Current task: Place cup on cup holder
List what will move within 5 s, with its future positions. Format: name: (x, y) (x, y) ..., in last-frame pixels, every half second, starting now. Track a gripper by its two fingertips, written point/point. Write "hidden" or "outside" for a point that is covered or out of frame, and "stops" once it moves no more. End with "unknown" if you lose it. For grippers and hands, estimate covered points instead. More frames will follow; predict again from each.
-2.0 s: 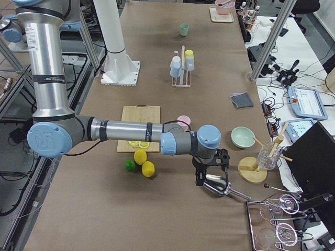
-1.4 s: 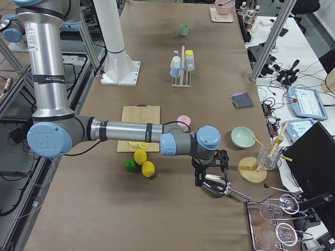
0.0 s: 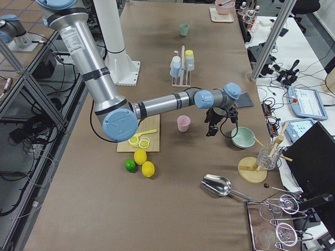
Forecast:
robot's left gripper: outside outside outside outside outside outside outside/(206, 1) outside/(211, 2) (207, 0)/(211, 6) (202, 14)/(205, 19) (193, 20)/(195, 27)
robot's right gripper: (206, 123)/(207, 136) (201, 120)/(202, 132) (197, 118)/(199, 130) (195, 118)/(197, 130) (193, 117)/(194, 129) (190, 119)/(192, 131) (188, 121)/(190, 132) (186, 121)/(187, 132) (183, 121)/(185, 132) stops

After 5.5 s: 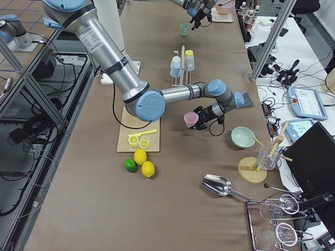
pink cup: (191, 120) (200, 111) (205, 100) (207, 85) (212, 77) (216, 70) (217, 64) (208, 60) (201, 58) (195, 56) (192, 59)
green cup: (184, 30) (184, 30) (184, 30) (184, 30) (185, 29) (187, 28) (191, 26) (201, 21) (212, 16) (222, 11) (216, 13)
robot's left gripper: (190, 22)/(192, 29) (189, 23)/(190, 29) (188, 25)/(189, 31) (185, 26)/(186, 32) (183, 28)/(184, 32) (183, 29)/(185, 33) (190, 25)/(192, 29) (202, 23)/(204, 25) (218, 19)/(220, 20) (228, 10)/(229, 10) (223, 11)/(222, 10)
robot's right gripper: (189, 119)/(190, 128) (197, 110)/(200, 119) (204, 95)/(206, 105) (208, 77)/(210, 86) (216, 66)/(219, 74) (219, 60)/(226, 64) (212, 60)/(222, 60) (202, 55)/(212, 54) (194, 52)/(203, 50) (189, 53)/(198, 51) (187, 54)/(196, 53)

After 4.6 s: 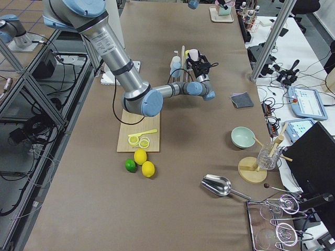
pink cup: (193, 55) (192, 61) (191, 66) (189, 70) stops
green cup: (224, 10) (214, 14) (204, 18) (194, 24) (183, 37) (183, 40) (182, 43) (181, 45) (181, 45) (180, 45) (178, 48)
robot's left gripper: (227, 9)/(228, 9) (222, 11)/(221, 10) (214, 6)/(210, 5) (199, 21)/(193, 21) (187, 34)/(181, 34) (185, 37)/(180, 38) (187, 40)/(182, 41) stops
robot's right gripper: (188, 53)/(197, 51) (187, 54)/(196, 52) (188, 54)/(200, 51) (194, 52)/(207, 50) (208, 53)/(219, 56) (222, 56)/(226, 66) (226, 64)/(220, 76) (211, 74)/(201, 85) (196, 85)/(188, 95) (190, 99)/(188, 110) (191, 107)/(192, 119)

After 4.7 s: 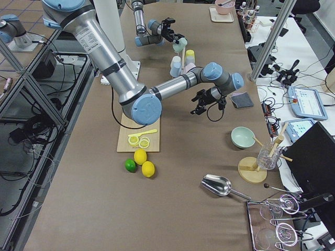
green cup: (180, 45) (177, 50) (175, 54) stops
robot's left gripper: (187, 40)/(179, 42) (187, 40)/(180, 42) (195, 29)/(188, 31) (210, 13)/(205, 17) (224, 4)/(222, 10) (221, 5)/(221, 11) (211, 2)/(212, 8) outside/(196, 1) outside outside outside
robot's right gripper: (192, 102)/(191, 114) (187, 112)/(189, 125) (182, 120)/(185, 134) (184, 132)/(187, 147) (190, 142)/(192, 157) (195, 148)/(196, 163) (200, 149)/(201, 165) (199, 144)/(200, 160) (199, 144)/(199, 160) (198, 146)/(198, 162) (199, 147)/(199, 163)

